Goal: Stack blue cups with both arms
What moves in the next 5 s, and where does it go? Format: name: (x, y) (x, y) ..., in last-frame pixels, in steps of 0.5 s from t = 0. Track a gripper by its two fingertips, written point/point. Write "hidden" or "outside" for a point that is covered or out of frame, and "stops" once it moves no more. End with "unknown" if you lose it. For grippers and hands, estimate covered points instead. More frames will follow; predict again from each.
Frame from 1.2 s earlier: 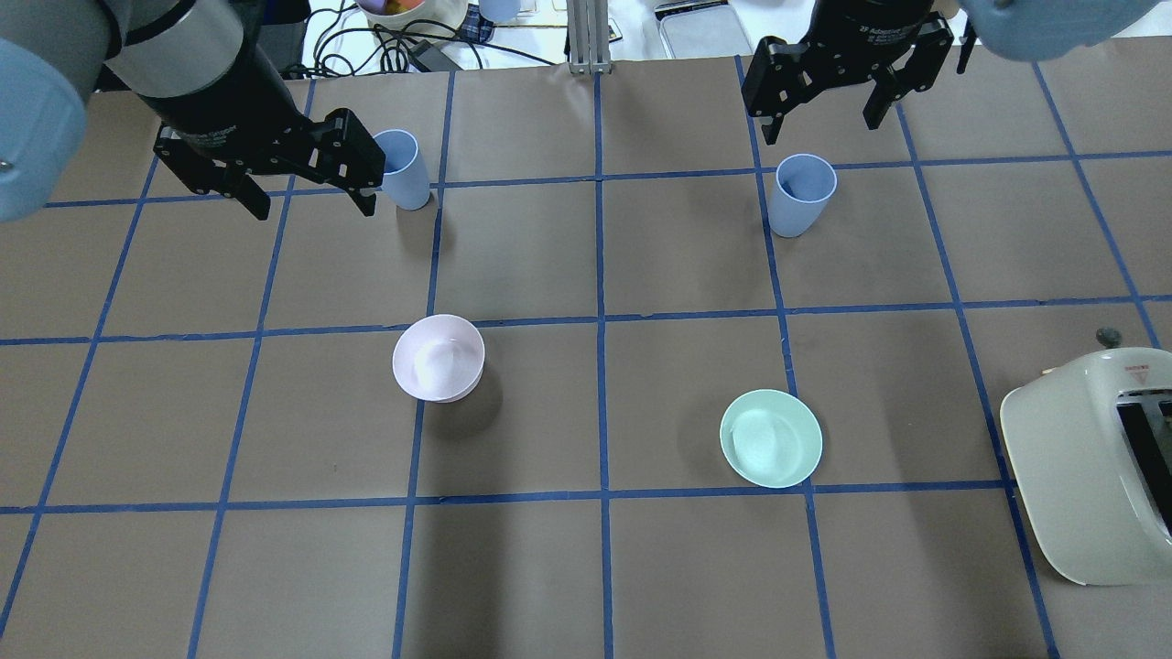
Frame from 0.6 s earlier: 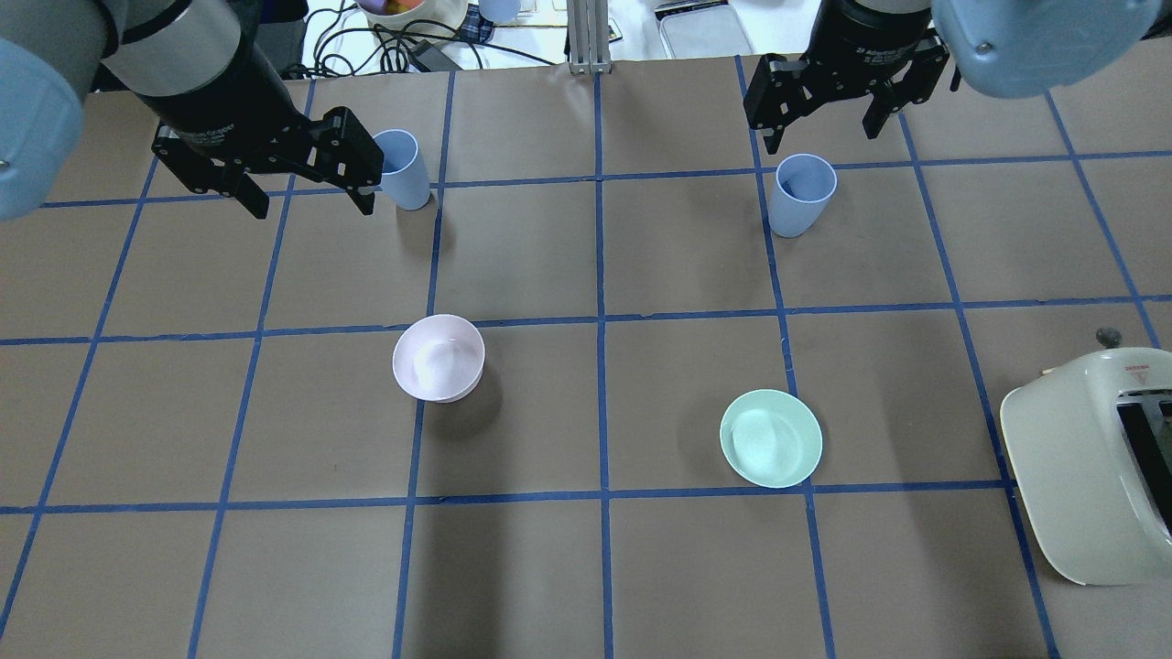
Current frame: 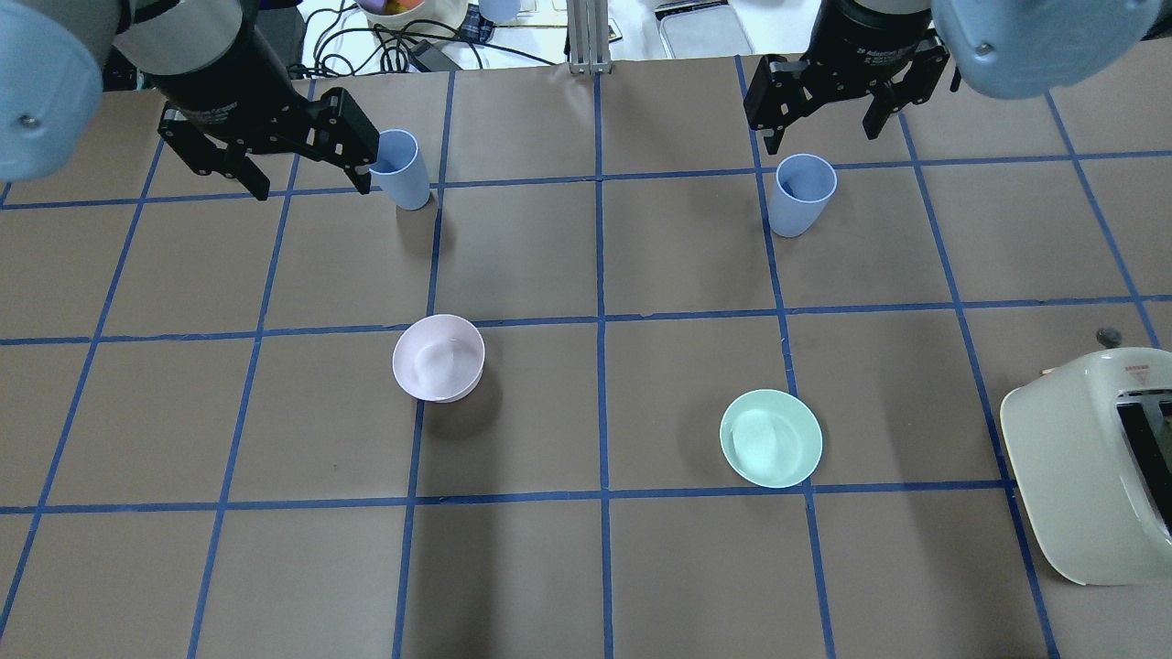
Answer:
blue cup: (399, 170) (399, 170) (399, 170) (399, 170) (419, 167) (490, 187) (572, 220) (596, 236) stops
robot's left gripper: (273, 191)/(365, 184) (336, 142)/(408, 139) (374, 147)/(435, 153) (395, 155)/(437, 160) (428, 156)/(432, 156) (509, 164)/(511, 163) (600, 203)/(602, 203) (599, 217)/(618, 215) (509, 196)/(579, 189) (415, 185)/(506, 175) (324, 216)/(419, 206)
robot's right gripper: (773, 146)/(864, 132) (774, 146)/(865, 132) (780, 146)/(870, 133) (780, 147)/(871, 134) (780, 148)/(871, 135) (784, 148)/(874, 136) (805, 149)/(896, 139) (806, 156)/(897, 147) (810, 151)/(901, 141) (812, 149)/(899, 139) (801, 154)/(875, 146)

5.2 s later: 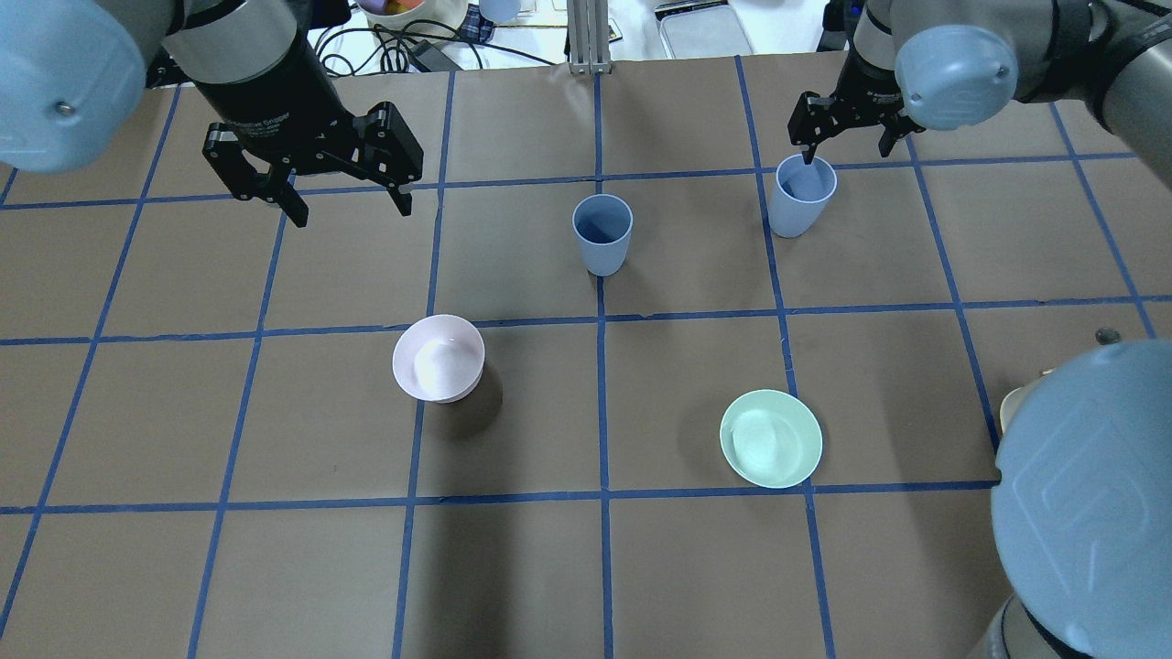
blue cup: (800, 194) (800, 194) (800, 192) (799, 173) (703, 172) (609, 173) (600, 193) (603, 212) stops
robot's left gripper: (310, 220)/(405, 208) (308, 219)/(403, 207) (305, 215)/(400, 203) (300, 213)/(395, 200) (299, 212)/(395, 199) (299, 212)/(395, 199) (299, 212)/(395, 199) (299, 211)/(395, 198) (299, 210)/(394, 198) (297, 210)/(393, 200) (285, 200)/(380, 199)
robot's right gripper: (809, 156)/(879, 150) (808, 176)/(871, 170) (821, 185)/(843, 183) (824, 163)/(827, 163) (715, 131)/(719, 131) (642, 164)/(645, 164) (631, 181)/(635, 181) (624, 184)/(649, 183) (693, 136)/(771, 130) (772, 169)/(860, 148) (760, 173)/(848, 154)

